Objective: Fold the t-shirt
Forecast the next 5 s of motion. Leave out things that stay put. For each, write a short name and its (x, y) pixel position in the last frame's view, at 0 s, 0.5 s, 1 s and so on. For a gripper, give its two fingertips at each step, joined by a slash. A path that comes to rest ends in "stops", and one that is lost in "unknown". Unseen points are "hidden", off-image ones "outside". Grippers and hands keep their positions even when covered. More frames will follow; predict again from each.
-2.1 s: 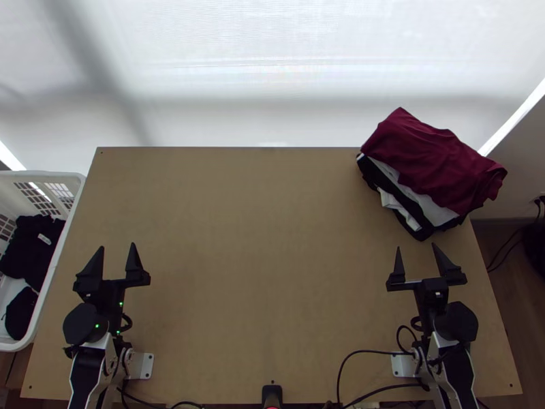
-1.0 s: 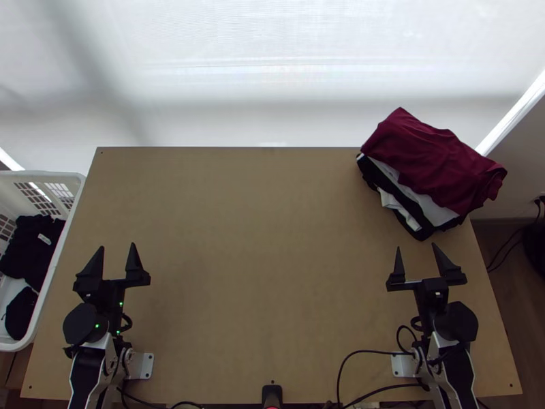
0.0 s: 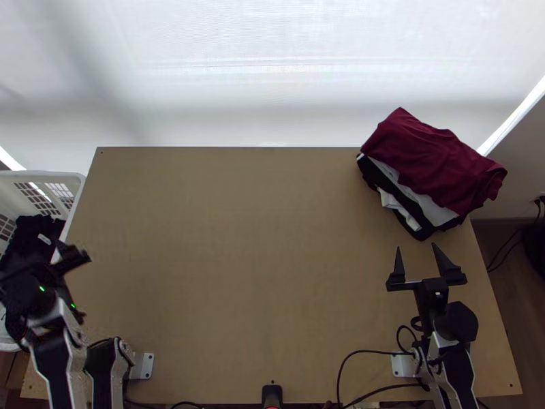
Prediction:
black t-shirt: (31, 251) (31, 251) (31, 251) (31, 251) (32, 250) (24, 243) (22, 219) (81, 167) (137, 177) (190, 205) (234, 228)
robot's left gripper: (34, 241)/(34, 241) outside (15, 261)/(15, 261) (40, 269)/(40, 269) (46, 271)/(46, 271) outside outside (31, 80)/(31, 80) (195, 143)/(195, 143) (288, 200)/(288, 200) (345, 199)/(345, 199)

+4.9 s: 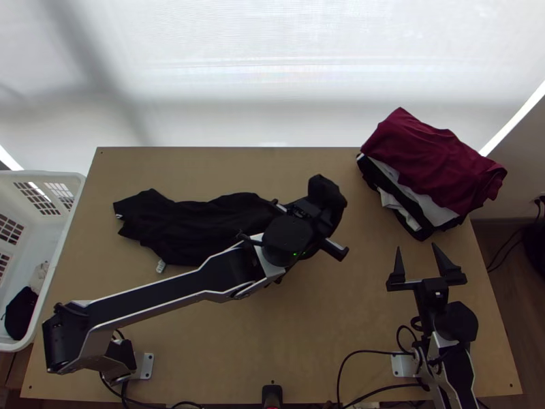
black t-shirt: (232, 227) (240, 232) (244, 233) (244, 233) (244, 233) (242, 232) (198, 208) (187, 199) (219, 213) (241, 224) (257, 232)
robot's left gripper: (338, 201)/(338, 201) (318, 156)/(318, 156) (185, 157)/(185, 157) (134, 196)/(134, 196) (134, 219)/(134, 219) (136, 215)/(136, 215) (80, 126)/(80, 126) (89, 76)/(89, 76) (254, 158)/(254, 158) (332, 232)/(332, 232) (372, 221)/(372, 221)

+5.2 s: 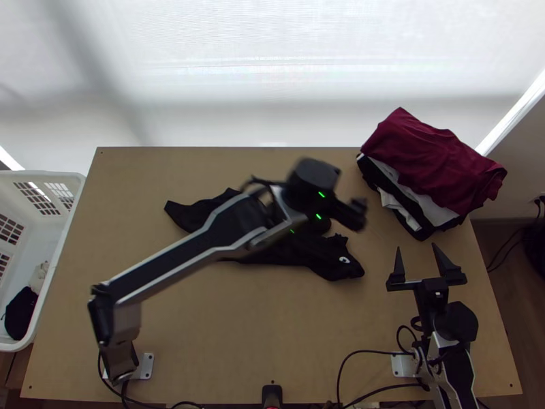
black t-shirt: (263, 235) (263, 235) (263, 235) (263, 235) (263, 235) (263, 235) (263, 235) (263, 235) (263, 235) (263, 234) (264, 220)
robot's left gripper: (355, 189)/(355, 189) (234, 129)/(234, 129) (144, 142)/(144, 142) (135, 156)/(135, 156) (121, 164)/(121, 164) (89, 178)/(89, 178) (82, 185)/(82, 185) (78, 185)/(78, 185) (76, 186)/(76, 186) (76, 186)/(76, 186) (77, 180)/(77, 180)
robot's right gripper: (416, 244)/(416, 244) (416, 244)/(416, 244) (416, 244)/(416, 244) (414, 243)/(414, 243) (359, 197)/(359, 197) (265, 184)/(265, 184) (233, 179)/(233, 179) (228, 195)/(228, 195) (227, 190)/(227, 190) (233, 190)/(233, 190) (235, 161)/(235, 161)

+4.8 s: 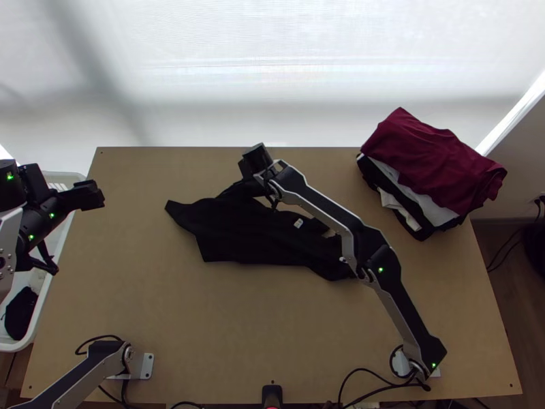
black t-shirt: (263, 233) (266, 199) (267, 198) (270, 203) (272, 204) (272, 204) (268, 189) (245, 167) (271, 210) (280, 233) (278, 243)
robot's left gripper: (77, 184)/(77, 184) (102, 184)/(102, 184) (168, 187)/(168, 187) (191, 198)/(191, 198) (213, 189)/(213, 189) (226, 191)/(226, 191) (195, 148)/(195, 148) (138, 121)/(138, 121) (135, 202)/(163, 189) (180, 269)/(208, 275) (194, 315)/(215, 330)
robot's right gripper: (234, 185)/(234, 185) (257, 122)/(257, 122) (281, 118)/(281, 118) (286, 131)/(286, 131) (286, 136)/(286, 136) (286, 134)/(286, 134) (317, 112)/(317, 112) (366, 89)/(366, 89) (397, 105)/(397, 105) (404, 126)/(404, 126) (385, 162)/(385, 162)

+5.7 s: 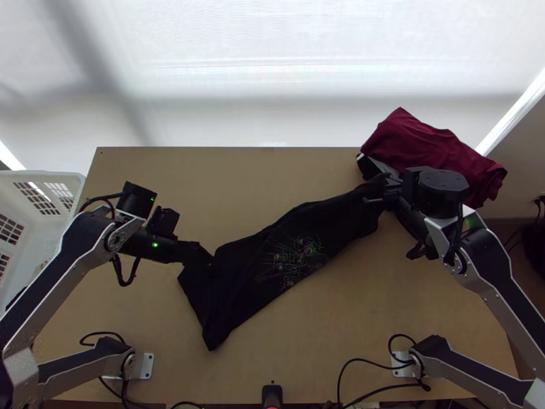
black t-shirt: (274, 257) (274, 257) (274, 257) (274, 256) (276, 237) (271, 175) (263, 141) (265, 169) (257, 203) (253, 219) (256, 214)
robot's left gripper: (208, 260)/(208, 260) (203, 260)/(203, 260) (212, 266)/(212, 266) (216, 266)/(216, 266) (200, 222)/(200, 222) (130, 115)/(130, 115) (76, 100)/(108, 82) (66, 111)/(99, 92) (81, 140)/(115, 125) (111, 149)/(139, 135) (134, 154)/(159, 141)
robot's right gripper: (385, 175)/(385, 175) (385, 174)/(385, 174) (385, 171)/(385, 171) (385, 169)/(385, 169) (394, 148)/(394, 148) (423, 111)/(423, 111) (465, 71)/(465, 71) (469, 97)/(469, 97) (433, 175)/(433, 175) (368, 159)/(368, 159) (344, 130)/(344, 130)

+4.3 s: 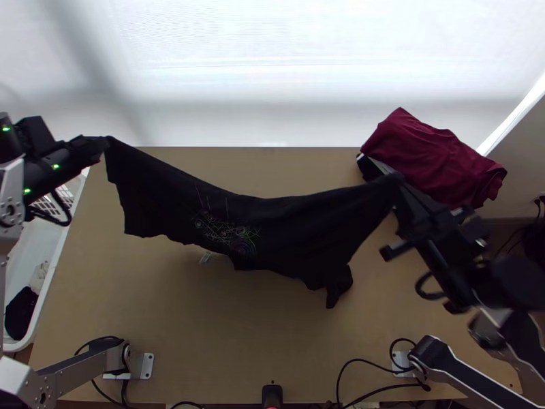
black t-shirt: (252, 222) (255, 216) (257, 211) stops
robot's left gripper: (94, 144)/(125, 130) (137, 145)/(142, 142) (137, 155)/(161, 142) (152, 141)/(152, 141) (141, 129)/(141, 129) (138, 131)/(138, 131) (138, 138)/(138, 138) stops
robot's right gripper: (393, 172)/(393, 172) (352, 145)/(352, 145) (332, 114)/(332, 114) (336, 98)/(336, 98) (328, 156)/(328, 156) (295, 257)/(295, 257) (300, 285)/(300, 285) (289, 283)/(289, 283) (291, 274)/(291, 274) (284, 264)/(284, 264) (282, 260)/(282, 260)

